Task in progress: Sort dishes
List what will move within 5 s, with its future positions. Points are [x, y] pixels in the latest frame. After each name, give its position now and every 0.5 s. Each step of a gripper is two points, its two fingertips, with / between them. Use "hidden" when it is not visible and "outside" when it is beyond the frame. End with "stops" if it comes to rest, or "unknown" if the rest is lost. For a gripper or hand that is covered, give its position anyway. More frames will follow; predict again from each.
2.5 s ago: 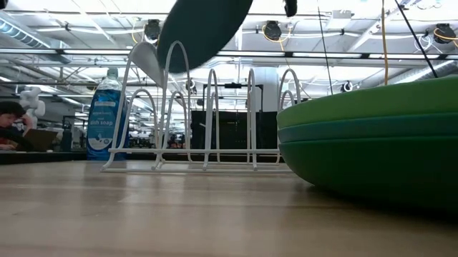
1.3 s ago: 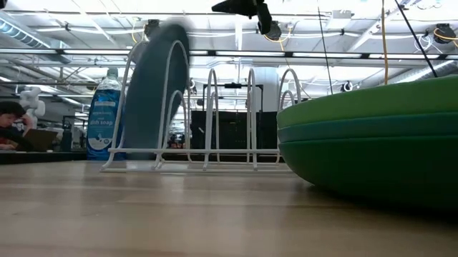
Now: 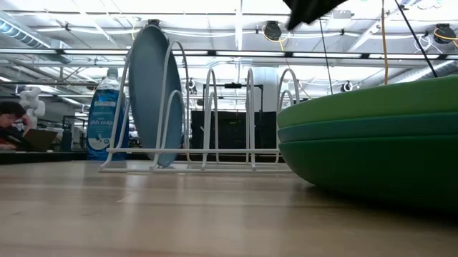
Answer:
light green plate: [404, 123] [404, 123] [404, 123] [404, 123] [418, 124] [413, 104] [397, 95] [369, 64] [309, 25] [220, 0] [212, 2]
teal plate: [404, 148] [404, 148] [404, 148] [404, 148] [418, 148] [414, 124] [408, 140] [409, 148] stops
dark green plate: [404, 171] [404, 171] [404, 171] [404, 171] [418, 170] [417, 170] [411, 170] stops
robot's right gripper: [305, 25]/[289, 31] [351, 95]/[329, 97] [353, 127]/[335, 127] [351, 143]/[338, 142] [343, 143]/[342, 143] [336, 110]/[336, 110] [322, 77]/[322, 77] [306, 35]/[306, 35] outside outside outside

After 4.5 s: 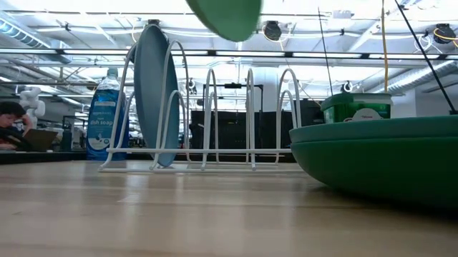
light green plate: [220, 0] [212, 2] [204, 3] [203, 6] [196, 14] [198, 40] [199, 84] [195, 99] [192, 100] stops
robot's right gripper: outside outside outside outside outside [214, 12]/[214, 12] [216, 48]/[213, 47] [210, 54]/[203, 52] [205, 52]/[198, 45] [211, 37]/[204, 26] [257, 35]/[247, 29]

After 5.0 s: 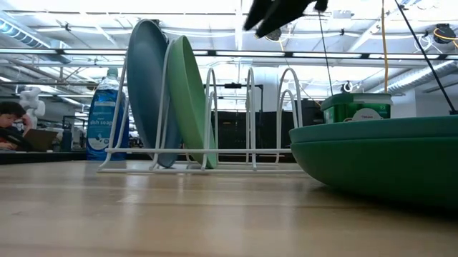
teal plate: [409, 148] [409, 148] [409, 148] [409, 148] [409, 148] [402, 146] [398, 109] [383, 71] hidden [241, 0] [230, 0]
robot's right gripper: [257, 35]/[247, 29] outside [376, 65]/[339, 70] [318, 112]/[291, 107] [315, 138]/[299, 135] [308, 151]/[302, 150] [312, 116]/[311, 116] [300, 20]/[299, 20] outside outside outside

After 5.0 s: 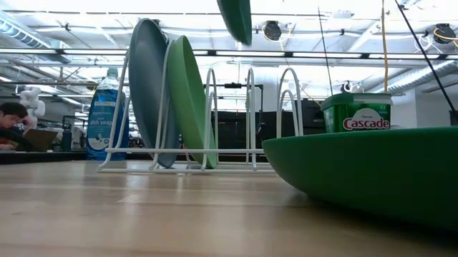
teal plate: [230, 0] [223, 27] [224, 59] [230, 91] [232, 101] stops
dark green plate: [404, 174] [404, 174] [404, 174] [404, 174] [404, 174] [404, 174] [404, 174] [404, 174] [398, 144] [391, 106] [384, 68]
robot's right gripper: outside [227, 17]/[227, 17] [220, 50]/[220, 50] [221, 66]/[221, 66] [220, 68]/[217, 68] [229, 59]/[226, 56] [252, 21]/[248, 20] [314, 21]/[296, 31] [317, 149]/[301, 146] [314, 171]/[302, 169] [288, 91]/[288, 91]

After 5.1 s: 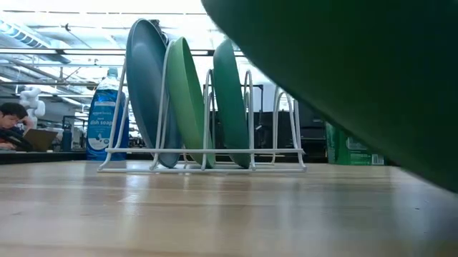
dark green plate: [383, 61] hidden hidden [270, 1] [279, 4] [282, 7] [268, 20] [261, 45] [261, 68] [262, 80] [265, 76]
robot's right gripper: [268, 36]/[267, 36] outside outside outside outside [266, 1]/[266, 1] [261, 12]/[261, 12] [250, 42]/[249, 42] [249, 46]/[247, 47] [250, 41]/[244, 45] [249, 32]/[239, 40]

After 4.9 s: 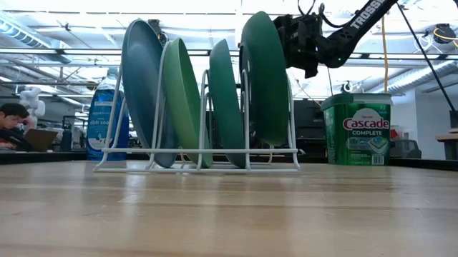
dark green plate: [264, 79] [269, 66] [273, 100] stops
robot's left gripper: outside outside outside outside outside outside outside outside [99, 23]/[99, 22] [108, 43]/[108, 43] [118, 61]/[118, 61]
robot's right gripper: [248, 35]/[239, 42] [259, 18]/[248, 28] [262, 64]/[255, 73] [265, 67]/[259, 66] [274, 45]/[268, 42] outside [341, 9]/[341, 9] [365, 20]/[365, 20] [387, 8]/[387, 8] [381, 34]/[381, 34] [393, 34]/[393, 34]

